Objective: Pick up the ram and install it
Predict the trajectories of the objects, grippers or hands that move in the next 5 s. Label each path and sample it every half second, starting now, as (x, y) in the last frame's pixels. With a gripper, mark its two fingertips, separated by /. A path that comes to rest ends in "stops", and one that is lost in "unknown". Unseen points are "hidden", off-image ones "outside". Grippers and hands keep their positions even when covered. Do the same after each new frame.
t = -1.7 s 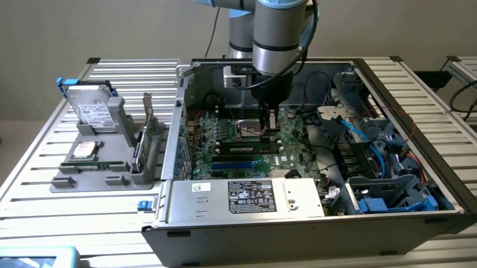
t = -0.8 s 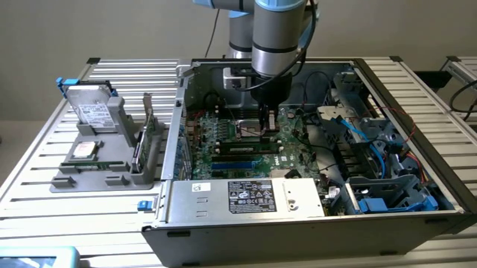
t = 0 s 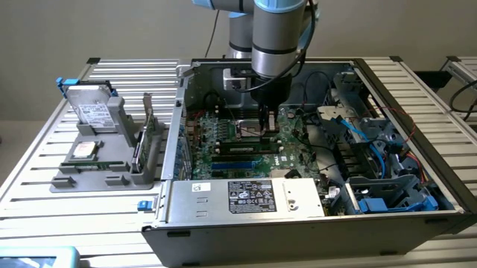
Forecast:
gripper: (264, 143)/(264, 143) (264, 143)/(264, 143) (264, 144)/(264, 144) (264, 144)/(264, 144) (260, 140)/(260, 140) (252, 140)/(253, 140) (247, 140)/(247, 141) (245, 141)/(245, 141) stops

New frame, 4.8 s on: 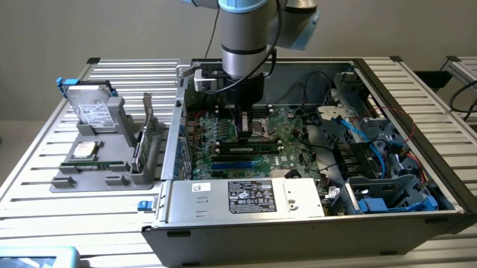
gripper: (242, 143)/(242, 143) (242, 144)/(242, 144) (242, 144)/(242, 145) (243, 143)/(243, 144) (245, 140)/(245, 140) (249, 139)/(249, 139) stops

